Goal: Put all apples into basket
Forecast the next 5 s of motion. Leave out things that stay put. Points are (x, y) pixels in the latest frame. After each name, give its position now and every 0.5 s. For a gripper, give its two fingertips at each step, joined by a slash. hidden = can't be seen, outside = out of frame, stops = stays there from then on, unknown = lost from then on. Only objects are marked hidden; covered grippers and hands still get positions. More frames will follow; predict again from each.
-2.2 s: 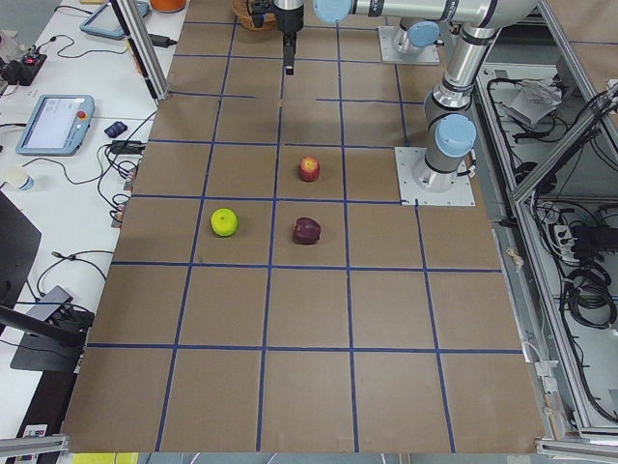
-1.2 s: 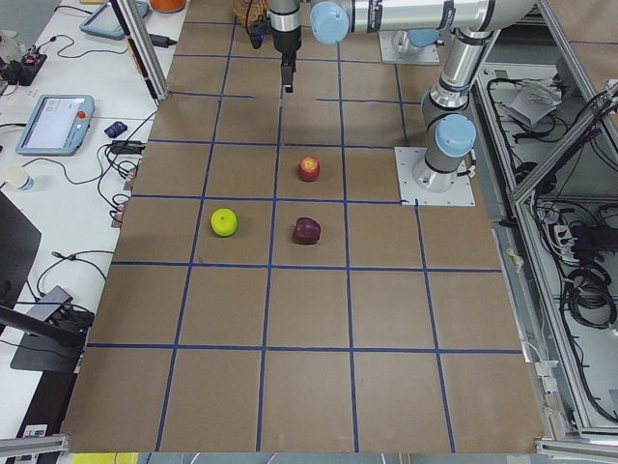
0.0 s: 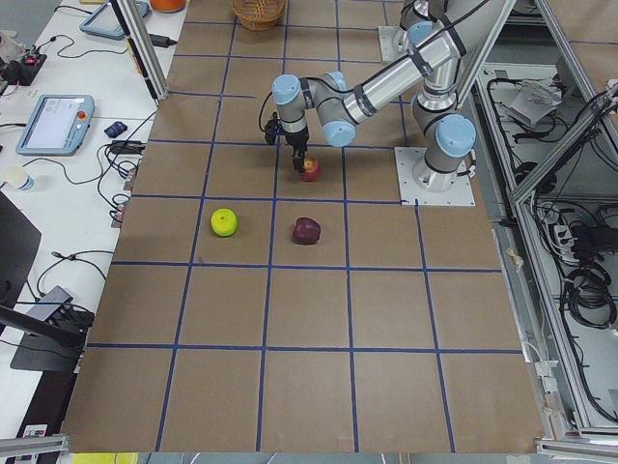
red-yellow apple: (309, 169) (308, 169) (304, 157) (293, 123) (284, 94) stops
robot's left gripper: (303, 173)/(305, 153) (306, 181)/(309, 161) (302, 176)/(303, 160) (286, 141)/(284, 125) (286, 100)/(281, 87) (288, 97)/(281, 82) (279, 90)/(272, 73) (279, 106)/(277, 87) (279, 148)/(281, 126) (274, 201)/(279, 179) (286, 232)/(295, 210)
robot's right gripper: outside outside outside outside (308, 0)/outside (303, 6)/outside (295, 14)/(297, 1) (284, 41)/(288, 28) (279, 70)/(282, 56) (281, 84)/(284, 71) (283, 91)/(285, 78)

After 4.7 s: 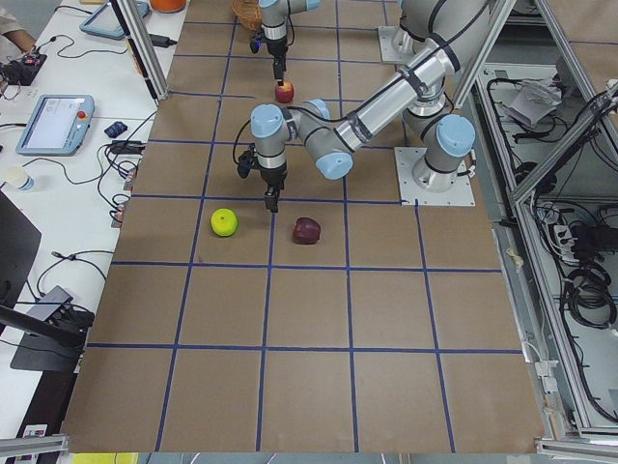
red-yellow apple: (284, 92) (284, 92) (284, 92) (283, 76) (282, 47) (281, 19) hidden hidden hidden hidden hidden
dark red apple: (306, 230) (307, 229) (308, 229) (306, 209) (300, 172) (295, 136) (287, 103) (283, 95) (283, 96) hidden hidden
robot's left gripper: (275, 212)/(281, 190) (293, 236)/(303, 214) (303, 237)/(312, 214) (304, 236)/(312, 217) (301, 214)/(307, 196) (295, 152)/(296, 136) (284, 109)/(283, 93) (286, 104)/(283, 88) (283, 100)/(279, 80) (268, 122)/(266, 101) (247, 168)/(250, 147)
robot's right gripper: (281, 87)/(284, 73) (283, 93)/(285, 79) (283, 96)/(285, 83) (284, 99)/(286, 87) (282, 84)/(285, 73) (280, 29)/(284, 18) outside outside outside stops

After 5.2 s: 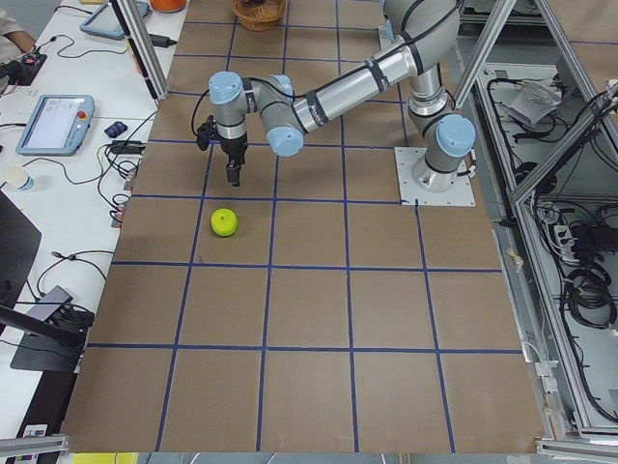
dark red apple: hidden hidden (283, 96) (283, 96) (283, 96) (283, 96) (283, 95) (282, 95) (279, 83) (272, 45) (264, 8)
green apple: (224, 222) (224, 222) (224, 222) (224, 222) (224, 222) (224, 222) (225, 215) (226, 205) (231, 185) (243, 145) (254, 105)
robot's left gripper: (237, 185)/(242, 164) (224, 215)/(230, 193) (220, 225)/(227, 204) (217, 230)/(224, 208) (220, 230)/(227, 208) (221, 232)/(228, 209) (222, 235)/(229, 214) (222, 230)/(228, 209) (230, 196)/(235, 175) (242, 158)/(244, 140) (255, 116)/(254, 101)
robot's right gripper: outside outside outside (264, 28)/(268, 17) (268, 64)/(272, 52) (277, 86)/(280, 73) (282, 100)/(285, 86) (284, 107)/(286, 94) (279, 98)/(281, 86) (263, 47)/(268, 36) (262, 14)/(265, 4)

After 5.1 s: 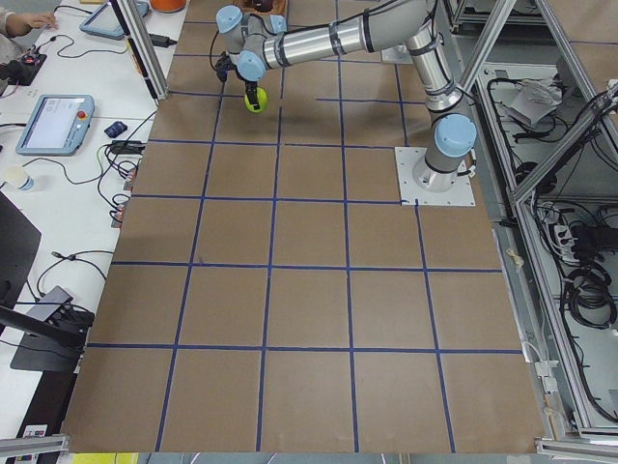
green apple: (256, 100) (266, 96) (275, 92) stops
robot's left gripper: (258, 110)/(257, 95) (273, 101)/(270, 88) (284, 100)/(279, 85) (276, 82)/(270, 66) (287, 73)/(282, 57) (283, 76)/(282, 59) (278, 86)/(277, 67) stops
robot's right gripper: (262, 12)/(265, 2) (260, 5)/outside (259, 4)/outside (259, 7)/outside (261, 7)/outside (262, 1)/outside (258, 20)/(260, 9) (263, 53)/(267, 42) (267, 84)/(272, 71) (271, 95)/(276, 82) (278, 98)/(282, 85)

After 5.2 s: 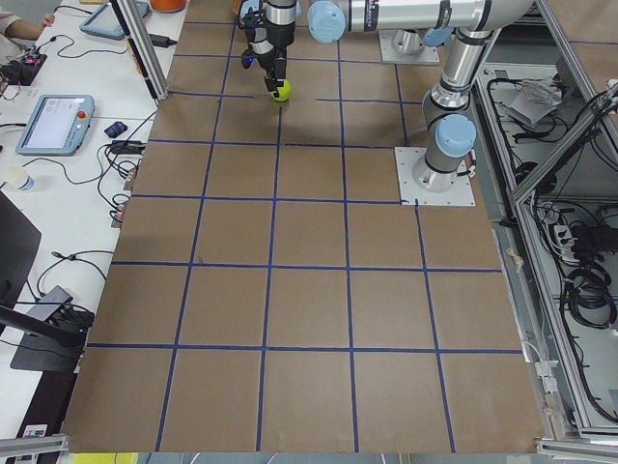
green apple: (280, 91) (269, 68) (260, 14) (258, 4) stops
robot's right gripper: (278, 98)/(282, 85) (266, 79)/(271, 67) (255, 23)/(261, 12) (256, 5)/outside (257, 9)/outside (258, 13)/(261, 2) (261, 6)/outside outside outside outside outside

